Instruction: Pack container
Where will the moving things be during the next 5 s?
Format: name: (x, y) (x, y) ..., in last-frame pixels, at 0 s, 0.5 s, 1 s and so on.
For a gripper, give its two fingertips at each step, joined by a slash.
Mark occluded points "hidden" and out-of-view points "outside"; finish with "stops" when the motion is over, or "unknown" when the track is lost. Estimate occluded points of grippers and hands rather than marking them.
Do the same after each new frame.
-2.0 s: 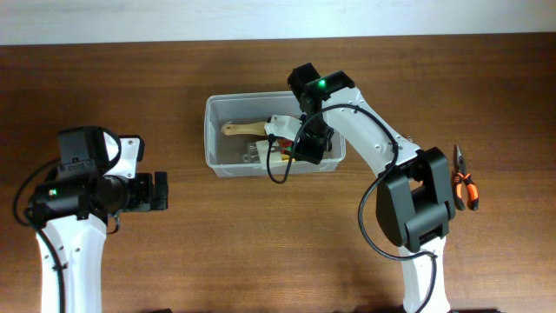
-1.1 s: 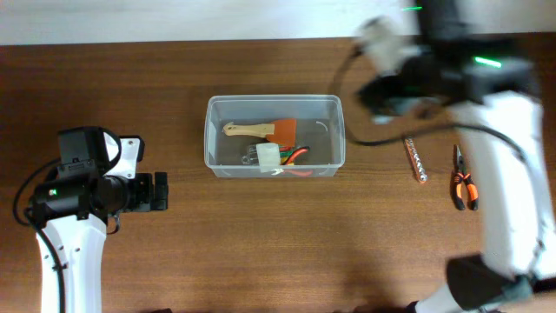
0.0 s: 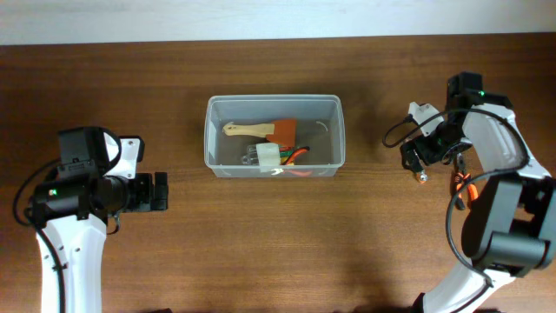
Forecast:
orange socket rail: (415, 160) (415, 160) (416, 160) (416, 159) (417, 159) (418, 159) (410, 118) (362, 110) (314, 135) (313, 144) (317, 141)
robot's right gripper: (404, 166)/(436, 151) (398, 171)/(428, 157) (401, 168)/(428, 156) (405, 167)/(431, 157) (412, 165)/(425, 161) (418, 165)/(419, 164) (412, 127)/(413, 127) (314, 115)/(314, 114) (312, 144)/(312, 144) (311, 150)/(314, 141) (316, 142)/(321, 127)

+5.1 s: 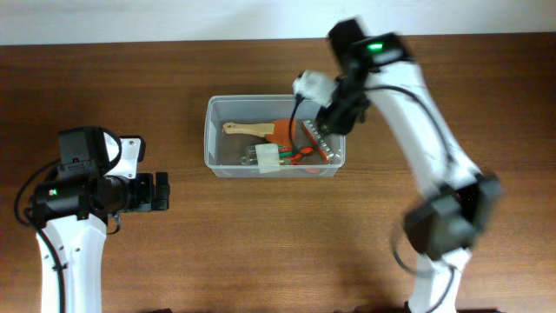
orange and black needle-nose pliers: hidden hidden (463, 180) (463, 180) (463, 180) (463, 180) (462, 179) (461, 177) (459, 174) (457, 171) (447, 156)
robot's right gripper: (321, 133)/(328, 117) (441, 123)/(494, 120) (463, 172)/(515, 188) (436, 178)/(479, 184) (427, 184)/(466, 190) (426, 187)/(462, 193) (431, 186)/(458, 190) (438, 188)/(450, 190) (443, 189)/(447, 190) (444, 189)/(445, 189) (439, 165)/(440, 165)

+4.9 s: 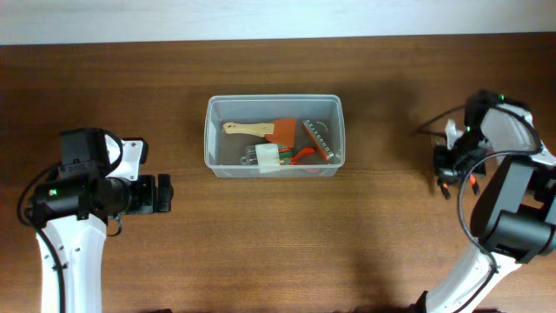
orange and black needle-nose pliers: (456, 168) (408, 108) (291, 111) (280, 135) (273, 154) (275, 158) stops
robot's left gripper: (126, 194)/(172, 193) (125, 195)/(171, 193) (122, 195)/(169, 193) (122, 195)/(169, 193) (122, 195)/(169, 193) (118, 179)/(166, 178) (105, 133)/(155, 140) (136, 156)/(185, 172) (125, 197)/(178, 200) (110, 213)/(163, 202) (103, 213)/(158, 202)
robot's right gripper: (440, 181)/(440, 181) (383, 102)/(383, 102) (299, 128)/(299, 128) (286, 156)/(286, 156) (284, 169)/(287, 161) (294, 151)/(309, 123) (406, 92)/(450, 81) (452, 114)/(501, 119) (408, 186)/(457, 177) (387, 218)/(431, 205) (386, 220)/(430, 207)

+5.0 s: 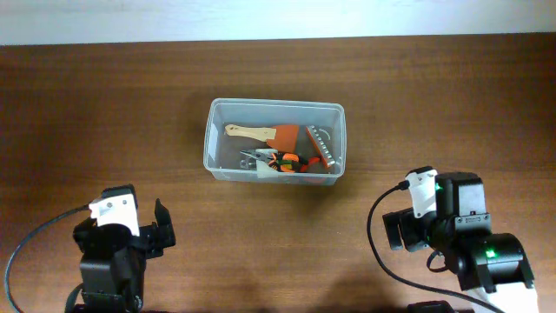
robot's left gripper: (103, 213)/(158, 202) (101, 213)/(157, 202) (101, 213)/(156, 203) (101, 213)/(156, 203) (101, 213)/(156, 203) (101, 213)/(156, 203) (101, 213)/(156, 203) (102, 213)/(157, 203) (143, 222)/(194, 229) (161, 195)/(209, 210) (147, 198)/(195, 202)
robot's right gripper: (386, 220)/(430, 207) (384, 220)/(426, 208) (390, 195)/(438, 184) (391, 188)/(440, 182) (390, 192)/(436, 189) (394, 191)/(441, 190) stops

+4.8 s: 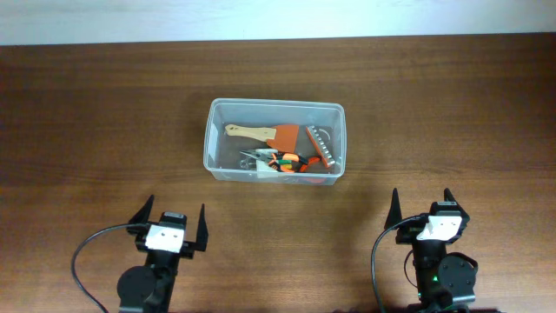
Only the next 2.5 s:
robot's left gripper: (153, 197)/(201, 204) (140, 200)/(189, 200) stops

